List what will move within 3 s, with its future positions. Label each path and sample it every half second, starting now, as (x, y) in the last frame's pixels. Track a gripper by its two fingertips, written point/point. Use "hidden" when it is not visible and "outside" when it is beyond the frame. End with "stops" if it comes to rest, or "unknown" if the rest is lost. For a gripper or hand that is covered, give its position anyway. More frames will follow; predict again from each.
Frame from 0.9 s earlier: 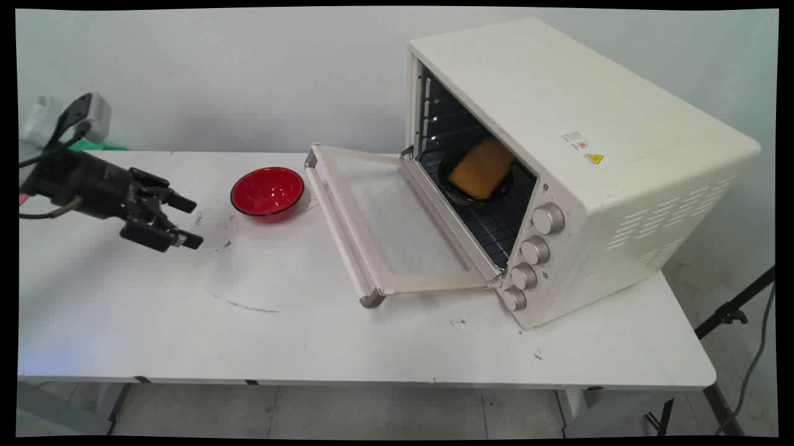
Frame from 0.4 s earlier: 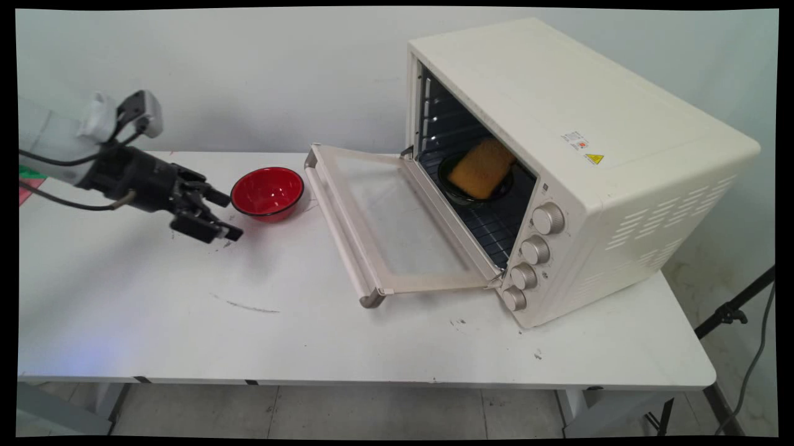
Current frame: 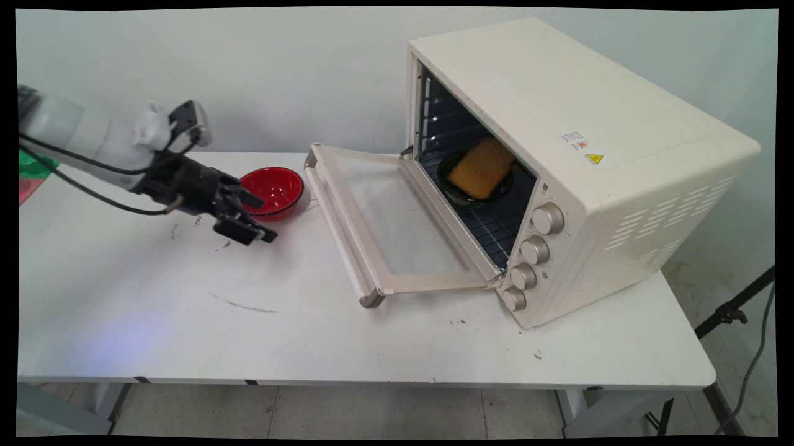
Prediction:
toaster oven glass door: (396, 223) (396, 223) (396, 223) (399, 221) (406, 208) (417, 193) (456, 179)
black robot gripper: (275, 235)/(262, 203) (310, 238)/(303, 220) (330, 238)/(325, 230) (347, 234)/(342, 228) (362, 213)/(357, 207) (380, 185)/(375, 179) (394, 161)/(390, 155)

